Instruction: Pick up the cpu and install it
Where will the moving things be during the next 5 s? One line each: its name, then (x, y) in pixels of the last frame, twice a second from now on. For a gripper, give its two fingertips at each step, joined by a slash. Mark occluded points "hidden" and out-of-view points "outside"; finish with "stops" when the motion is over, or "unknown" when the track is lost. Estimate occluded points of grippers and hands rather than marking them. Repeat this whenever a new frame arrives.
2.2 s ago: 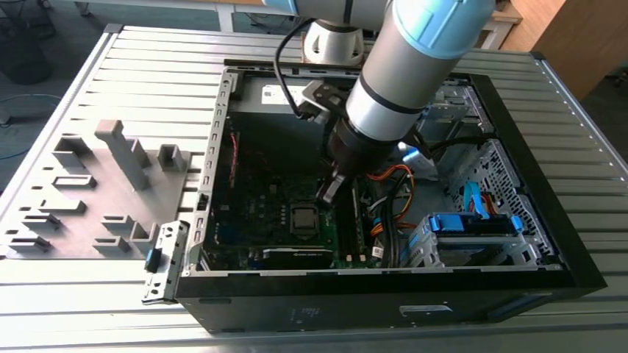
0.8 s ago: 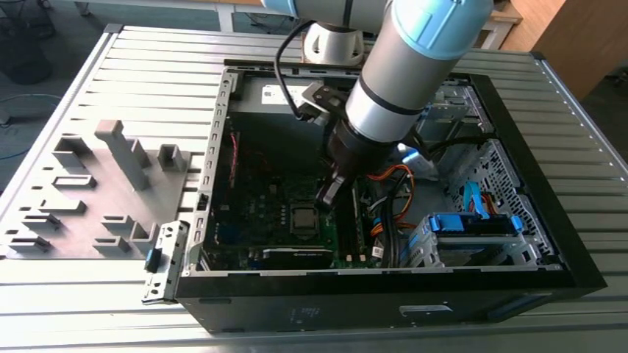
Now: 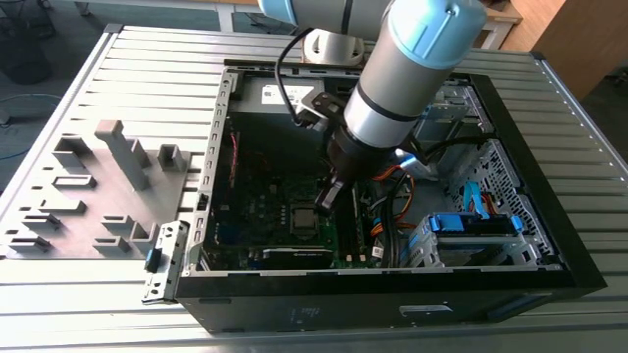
gripper: (324, 211)/(324, 212) (323, 212)/(323, 212) (322, 214)/(322, 214) (322, 216)/(322, 216) (321, 218)/(321, 218) (321, 221)/(321, 221) (321, 224)/(321, 224) stops

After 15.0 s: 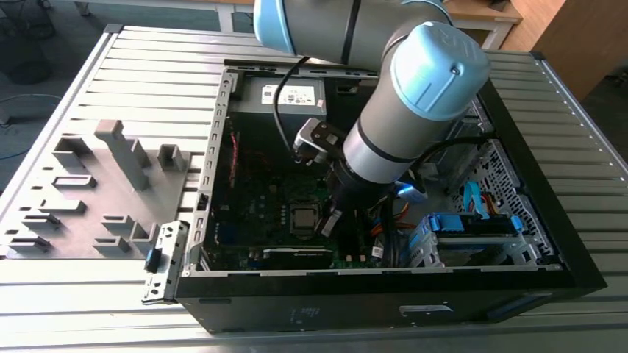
gripper: (322, 229)/(321, 229) (321, 229)/(320, 229) (319, 227)/(319, 228) (319, 227)/(319, 228) (317, 227)/(317, 227) (317, 227)/(317, 227) (318, 226)/(317, 226) (318, 224)/(318, 224) (318, 222)/(318, 222) (319, 218)/(319, 219) (319, 213)/(319, 213)

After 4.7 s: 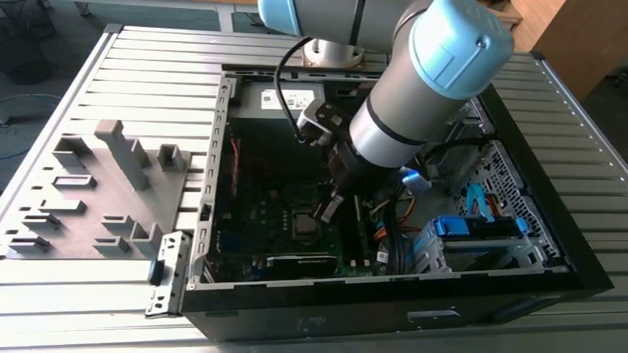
gripper: (319, 216)/(319, 216) (319, 211)/(319, 211) (319, 204)/(319, 205) (319, 203)/(319, 204) (321, 202)/(321, 202) (322, 201)/(322, 201) (323, 202)/(323, 203) (324, 204)/(324, 204) (325, 206)/(325, 207) stops

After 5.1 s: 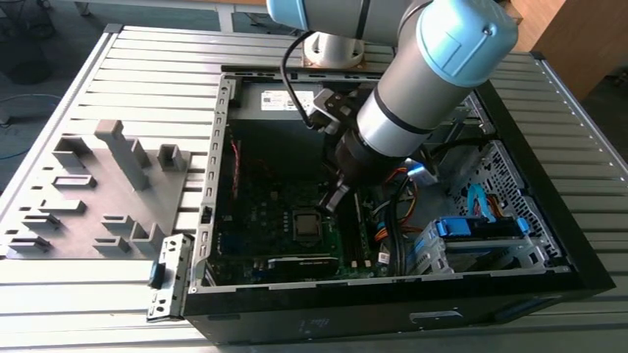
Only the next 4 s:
gripper: (325, 210)/(325, 210) (325, 211)/(325, 211) (325, 211)/(325, 211) (325, 211)/(325, 211) (325, 212)/(325, 212) (325, 215)/(325, 215) (325, 219)/(325, 219) (325, 222)/(325, 222) (325, 226)/(325, 226)

